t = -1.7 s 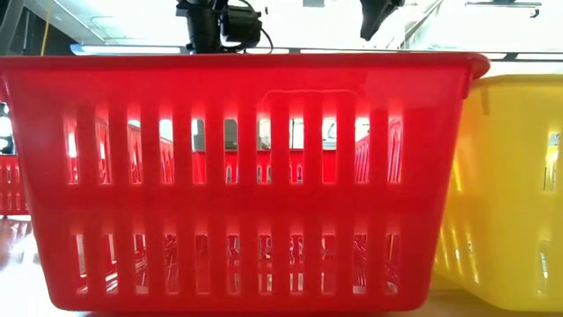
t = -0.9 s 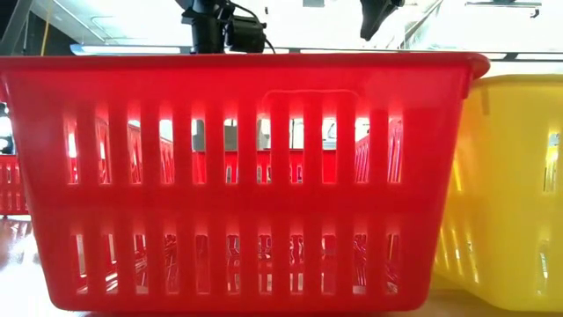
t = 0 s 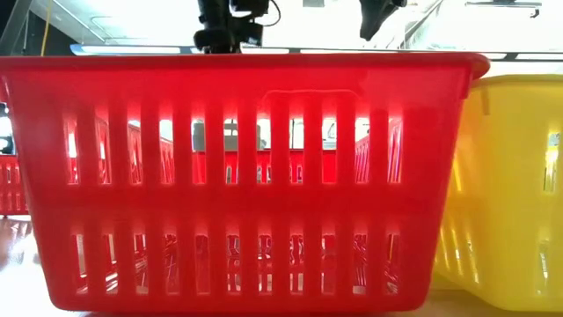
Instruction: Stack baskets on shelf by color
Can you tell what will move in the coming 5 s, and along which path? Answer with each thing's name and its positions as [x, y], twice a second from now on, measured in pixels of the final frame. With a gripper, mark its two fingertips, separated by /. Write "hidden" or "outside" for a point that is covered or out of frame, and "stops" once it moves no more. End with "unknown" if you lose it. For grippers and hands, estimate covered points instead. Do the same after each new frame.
red slotted basket: [241, 181] [241, 181] [241, 181] [241, 181] [241, 181] [241, 181] [241, 181] [241, 181] [241, 181] [217, 178] [196, 174]
yellow slotted basket: [515, 192] [515, 192] [515, 192] [515, 192] [515, 192] [515, 192] [515, 192] [515, 192] [515, 192] [499, 161] [472, 124]
robot's left gripper: [233, 86]/[230, 85] [235, 47]/[233, 43] [223, 44]/[222, 38] [218, 48]/[216, 41] [190, 36]/[188, 27] [159, 7]/outside outside outside outside outside outside
robot's right gripper: [363, 39]/[368, 40] [362, 37]/[368, 39] [361, 31]/[366, 34] [360, 21]/[365, 26] [373, 3]/[375, 12] [444, 16]/[438, 28] outside outside outside outside outside

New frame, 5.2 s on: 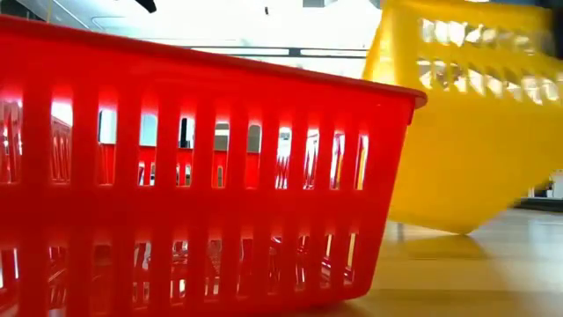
yellow slotted basket: [462, 113] [361, 53] [356, 87] hidden hidden hidden hidden hidden hidden hidden hidden
robot's left gripper: outside [160, 0]/outside [168, 2]/outside [171, 8]/[173, 1] [173, 13]/[176, 7] [173, 14]/[176, 8] [168, 14]/[169, 6] [143, 23]/[140, 15] [97, 70]/[84, 60] [57, 119]/[37, 110] [48, 156]/[28, 149]
robot's right gripper: [550, 67]/[549, 67] [374, 36]/[374, 36] [358, 64]/[358, 64] [373, 107]/[373, 107] [373, 139]/[373, 139] [372, 141]/[372, 141] [371, 138]/[370, 136] [364, 101]/[365, 102] [346, 71]/[349, 74] stops

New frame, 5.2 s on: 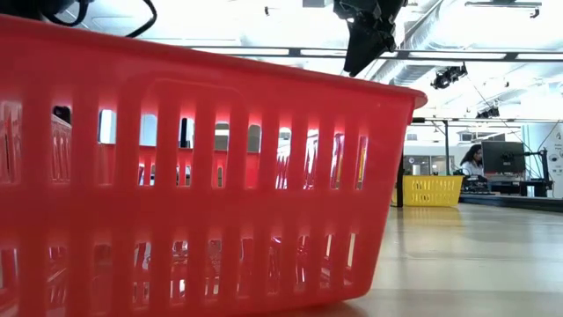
red slotted basket: hidden hidden [150, 145] [223, 44] [262, 37] [281, 53] hidden hidden hidden hidden hidden
robot's left gripper: [45, 167]/[26, 162] [35, 185]/[33, 185] [109, 102]/[109, 102] [221, 34]/[221, 34] [265, 25]/[265, 25] [292, 69]/[292, 69] [292, 106]/[292, 106] [290, 128]/[290, 128] stops
robot's right gripper: [346, 71]/[351, 75] [346, 69]/[351, 73] [347, 66]/[353, 69] [359, 69]/[368, 69] [375, 79]/[385, 77] [383, 88]/[391, 85] stops

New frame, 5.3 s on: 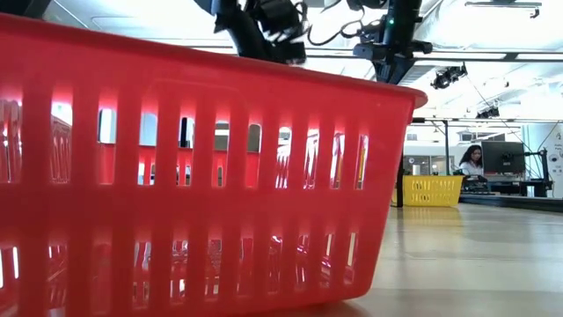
gray plastic bin: hidden hidden hidden hidden hidden hidden hidden [544, 160] [499, 147] [424, 125] [400, 161]
robot's left gripper: [291, 112]/[292, 111] [262, 66]/[263, 63] [230, 61]/[227, 55] [233, 45]/[228, 38] [234, 44]/[230, 35] [242, 43]/[240, 35] [241, 44]/[241, 35] [241, 44]/[240, 35] [241, 44]/[240, 36] [241, 41]/[238, 33] [241, 38]/[237, 31]
robot's right gripper: [381, 92]/[389, 90] [381, 64]/[388, 69] [429, 26]/[437, 36] [542, 7]/[558, 14] outside outside outside outside outside [431, 129]/[431, 129] [408, 166]/[408, 166]

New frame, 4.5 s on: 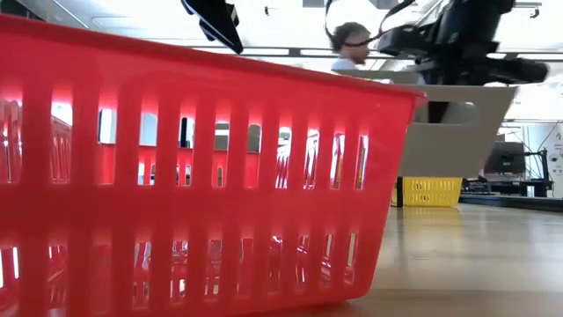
gray plastic bin: [424, 125] [400, 161] [391, 174] [383, 178] [382, 179] [382, 179] [382, 179] [382, 172] [384, 156] [385, 139] [333, 118]
robot's left gripper: [241, 41]/[238, 33] [241, 38]/[237, 31] [241, 38]/[237, 31] [241, 38]/[237, 31] [261, 6]/outside outside [346, 79]/[347, 68] [347, 123]/[348, 117] [342, 144]/[342, 141] [340, 111]/[340, 111] [297, 27]/[296, 26]
robot's right gripper: [431, 129]/[431, 129] [408, 166]/[408, 166] [403, 188]/[403, 188] [394, 180]/[410, 183] [386, 123]/[398, 128] [387, 69]/[395, 75] [399, 77]/[407, 82] stops

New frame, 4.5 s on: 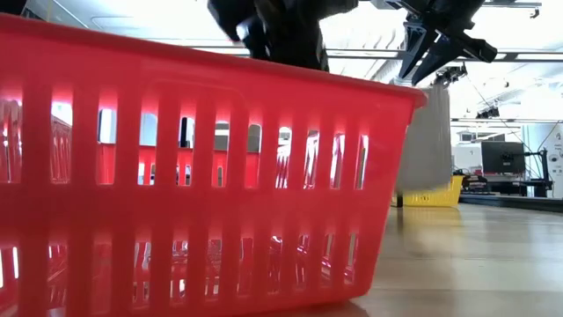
gray plastic bin: [385, 139] [333, 118] [281, 98] [238, 86] [229, 108] [227, 126] [227, 135] stops
robot's left gripper: [340, 111]/[340, 111] [297, 27]/[296, 26] [249, 37]/[249, 37] [223, 65]/[223, 65] [211, 86]/[211, 86] [212, 100]/[212, 100] [212, 109]/[212, 108] [217, 101]/[214, 99] [222, 73]/[221, 72] stops
robot's right gripper: [401, 78]/[409, 83] [401, 78]/[409, 83] [401, 78]/[410, 83] [404, 80]/[412, 85] [408, 87]/[416, 90] [409, 87]/[417, 91] [409, 88]/[418, 91] [414, 97]/[422, 99] [422, 113]/[426, 114] [424, 139]/[423, 141] [439, 148]/[440, 150]

